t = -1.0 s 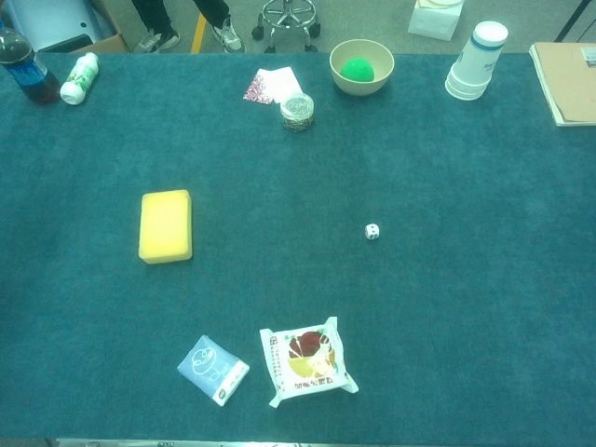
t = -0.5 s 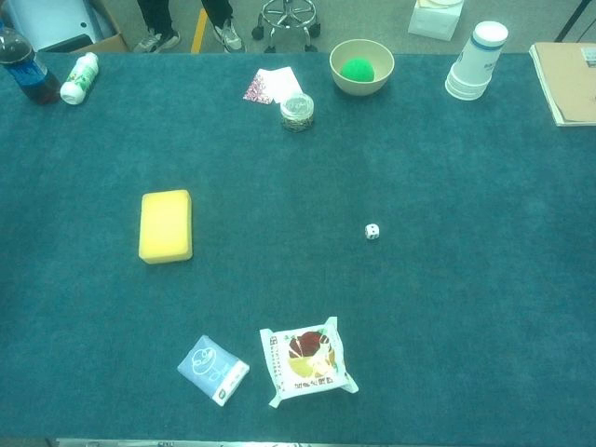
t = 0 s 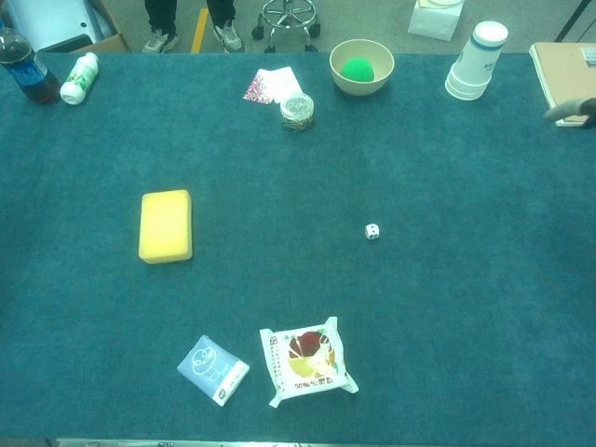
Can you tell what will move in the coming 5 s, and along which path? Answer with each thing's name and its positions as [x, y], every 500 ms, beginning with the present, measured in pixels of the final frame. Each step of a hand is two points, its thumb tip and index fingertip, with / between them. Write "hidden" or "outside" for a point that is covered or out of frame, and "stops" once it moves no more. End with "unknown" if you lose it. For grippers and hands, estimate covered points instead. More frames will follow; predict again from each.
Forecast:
small white die: [372, 232] [372, 232] [372, 232] [372, 232] [372, 232] [372, 232] [381, 231] [389, 229] stops
right robot hand: [594, 135]/[547, 117] [475, 151]/[446, 170] [405, 180]/[385, 199] [373, 198]/[358, 220] [377, 215]/[362, 235] [378, 215]/[363, 235] [389, 212]/[375, 233] [408, 205]/[393, 225] [417, 203]/[399, 223] [419, 208]/[402, 229] [418, 214]/[402, 234]

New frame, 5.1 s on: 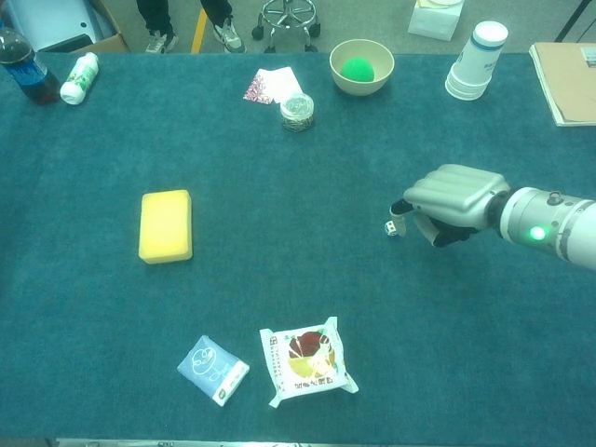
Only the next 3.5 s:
small white die: [392, 228] [391, 228] [391, 223] [390, 217] [388, 210] [384, 206] stops
right robot hand: [417, 215]/[401, 235] [415, 218]/[399, 238] [413, 213]/[395, 231] [413, 202]/[395, 219] [412, 191]/[391, 207] [438, 164]/[405, 176] [533, 117]/[479, 124] outside

